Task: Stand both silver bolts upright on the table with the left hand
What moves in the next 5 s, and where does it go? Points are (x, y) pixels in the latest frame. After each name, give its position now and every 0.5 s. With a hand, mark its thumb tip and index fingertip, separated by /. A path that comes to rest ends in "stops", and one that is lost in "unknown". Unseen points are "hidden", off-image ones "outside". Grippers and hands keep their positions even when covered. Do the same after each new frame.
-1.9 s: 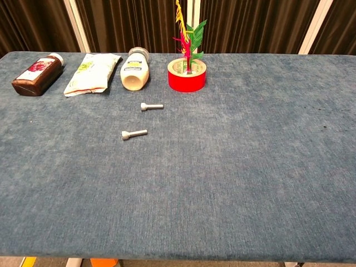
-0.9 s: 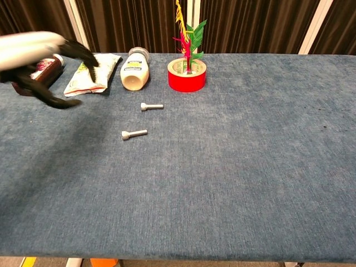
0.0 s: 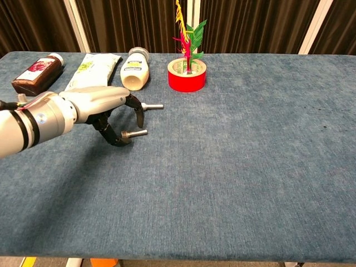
silver bolt: (133, 134) (134, 136) (134, 136) (135, 136) (136, 132) (134, 123) (126, 124) stops
white and black robot hand: (130, 142)/(141, 127) (139, 145)/(146, 135) (143, 144)/(148, 135) (146, 142)/(148, 135) (145, 135)/(146, 129) (135, 118)/(137, 112) (125, 117)/(126, 113) (124, 113)/(128, 107) (135, 99)/(142, 90) (152, 100)/(156, 92) (157, 110)/(160, 103)

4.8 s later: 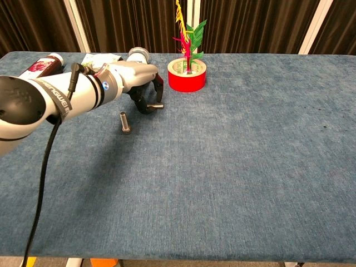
silver bolt: (151, 107) (151, 108) (151, 109) (151, 109) (153, 105) (155, 104) (154, 102) (150, 100) (147, 100) stops
white and black robot hand: (156, 109)/(159, 101) (160, 112)/(162, 106) (162, 114)/(163, 109) (162, 115)/(162, 109) (164, 108)/(163, 103) (164, 102)/(163, 98) (160, 98)/(160, 94) (154, 95)/(154, 91) (152, 91)/(154, 87) (106, 52)/(114, 34) (33, 33)/(39, 7)

